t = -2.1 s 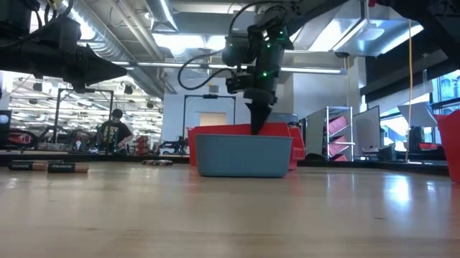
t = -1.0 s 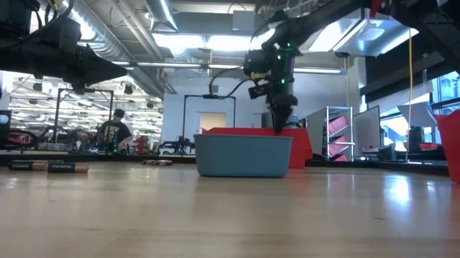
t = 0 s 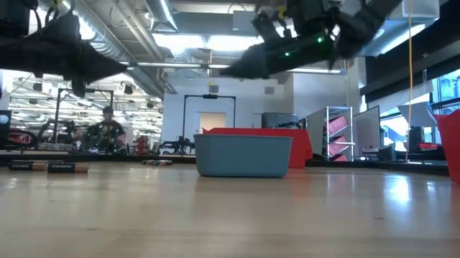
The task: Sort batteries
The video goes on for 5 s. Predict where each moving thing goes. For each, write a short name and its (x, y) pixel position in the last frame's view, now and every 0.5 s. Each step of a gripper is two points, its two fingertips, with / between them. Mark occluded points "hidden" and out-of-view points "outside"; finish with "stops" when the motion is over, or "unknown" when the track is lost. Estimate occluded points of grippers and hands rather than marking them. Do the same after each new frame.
black and copper battery: (68, 168) (68, 168) (68, 168) (68, 168) (68, 168) (68, 168) (68, 168) (69, 168) (100, 150) (152, 71) (160, 43)
robot's left gripper: (126, 66)/(126, 66) (118, 19)/(118, 19) (128, 43)/(128, 43) (131, 51)/(131, 51) (148, 19)/(148, 19) (84, 111)/(83, 110) (69, 158)/(68, 155) (64, 171)/(60, 173) (95, 157)/(94, 158) (160, 66)/(160, 65) (163, 46)/(162, 45)
robot's right gripper: (220, 73)/(223, 73) (206, 26)/(207, 33) (221, 55)/(225, 57) (229, 86)/(232, 87) (218, 73)/(220, 75) (216, 67)/(219, 71) (215, 62)/(218, 67) (216, 64)/(219, 69) (213, 79)/(216, 82) (191, 32)/(192, 43) (164, 23)/(164, 33)

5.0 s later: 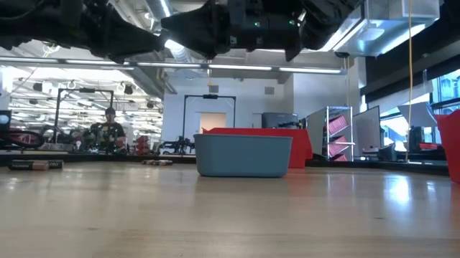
black and copper battery: (160, 43) (161, 44) (231, 69) hidden hidden hidden hidden hidden hidden hidden hidden
robot's left gripper: (163, 46)/(162, 45) (162, 52)/(162, 50) (155, 85)/(156, 83) (156, 85)/(156, 84) (156, 85)/(157, 84) (155, 86)/(157, 84) (155, 82)/(156, 78) (59, 119)/(55, 118) (16, 151)/(11, 151) (14, 160)/(2, 163) (21, 169)/outside
robot's right gripper: (164, 23)/(164, 33) (164, 32)/(164, 34) (232, 70)/(234, 70) (271, 133)/(273, 134) (273, 150)/(276, 151) (272, 152)/(277, 153) (263, 115)/(271, 118) (217, 78)/(220, 82) (221, 63)/(219, 67) stops

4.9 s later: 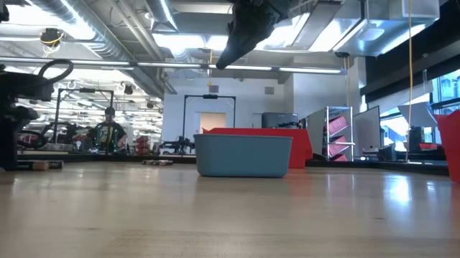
black and copper battery: (29, 166) (28, 166) (27, 166) (60, 149) (130, 71) (151, 20) (153, 12) (152, 10) (156, 15) (180, 32) (204, 50)
Duracell battery: (45, 164) (45, 164) (46, 164) (44, 165) (39, 165) (31, 166) (24, 167) stops
Duracell battery: hidden hidden (34, 165) (31, 165) (23, 165) (15, 166) (7, 167) (2, 168) stops
robot's left gripper: (13, 171)/outside (39, 155)/(29, 162) (27, 164)/(19, 168) (41, 166)/(39, 167) (141, 69)/(140, 68) (154, 20)/(153, 18) (154, 17)/(152, 16) (154, 18)/(152, 15) (154, 18)/(152, 16) (154, 21)/(152, 18) (150, 62)/(146, 58)
robot's right gripper: (223, 64)/(221, 68) (223, 64)/(221, 68) (223, 64)/(221, 68) (234, 99)/(230, 100) (178, 64)/(180, 67) outside/(160, 11) outside/(164, 1) outside outside/(155, 6) outside/(142, 4) (184, 9)/(185, 11)

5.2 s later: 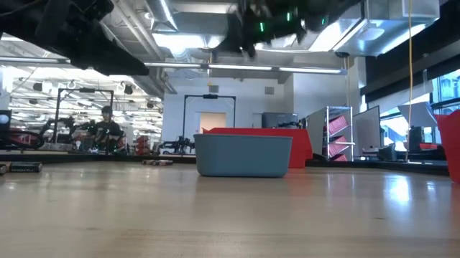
Duracell battery: (21, 167) (21, 167) (21, 167) (21, 167) (21, 167) (21, 167) (20, 167) (69, 128) (109, 64) (125, 21) (124, 24)
robot's left gripper: (147, 72)/(144, 69) (147, 75)/(144, 73) (147, 77)/(143, 74) (147, 77)/(143, 74) (92, 92)/(82, 86) (23, 159)/(16, 159) (27, 169)/(20, 171) (64, 147)/(63, 147) (126, 33)/(124, 32) (128, 20)/(126, 18) (128, 21)/(126, 19)
robot's right gripper: (211, 50)/(212, 51) (239, 135)/(241, 136) (241, 140)/(244, 141) (242, 116)/(249, 120) (228, 85)/(233, 90) (214, 76)/(219, 78) (216, 80)/(221, 81) (208, 79)/(211, 83) (187, 9)/(184, 17) outside outside/(118, 5)

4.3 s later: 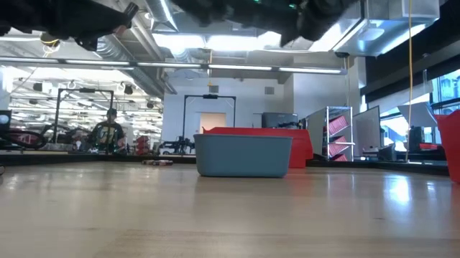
Duracell battery: (126, 19) (124, 23) (123, 26) (122, 28) hidden hidden hidden hidden hidden hidden hidden
robot's left gripper: (128, 21)/(126, 19) (128, 21)/(126, 18) (127, 24)/(125, 21) (126, 51)/(119, 44) (123, 65)/(116, 58) (124, 68)/(118, 62) (125, 68)/(118, 62) (125, 68)/(118, 62) (124, 69)/(118, 62) (123, 71)/(118, 61) (84, 126)/(76, 121)
robot's right gripper: outside outside/(121, 4) (117, 3)/(117, 5) (137, 3)/(139, 6) (211, 54)/(212, 55) (260, 131)/(262, 132) (263, 149)/(265, 150) (261, 152)/(268, 154) (252, 125)/(261, 129) (259, 100)/(267, 100) (274, 98)/(277, 97)

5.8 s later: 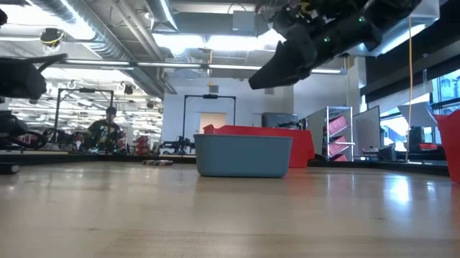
Duracell battery: (2, 168) (34, 166) (54, 166) (70, 146) (98, 96) (126, 46) (130, 37) (129, 37) (126, 36) hidden hidden
robot's left gripper: outside (63, 145)/(59, 148) (51, 169)/(49, 171) (109, 127)/(109, 126) (140, 39)/(139, 37) (136, 38)/(134, 37) (135, 41)/(134, 39) (134, 37)/(132, 35) (134, 39)/(131, 34) (132, 72)/(124, 59) (133, 73)/(125, 61)
robot's right gripper: (249, 83)/(251, 88) (249, 87)/(252, 90) (249, 86)/(252, 90) (240, 67)/(245, 74) (194, 6)/(194, 18) outside (139, 14)/(144, 25) (136, 24)/(137, 29) (136, 20)/(136, 22) (201, 39)/(203, 40) (253, 132)/(254, 132)

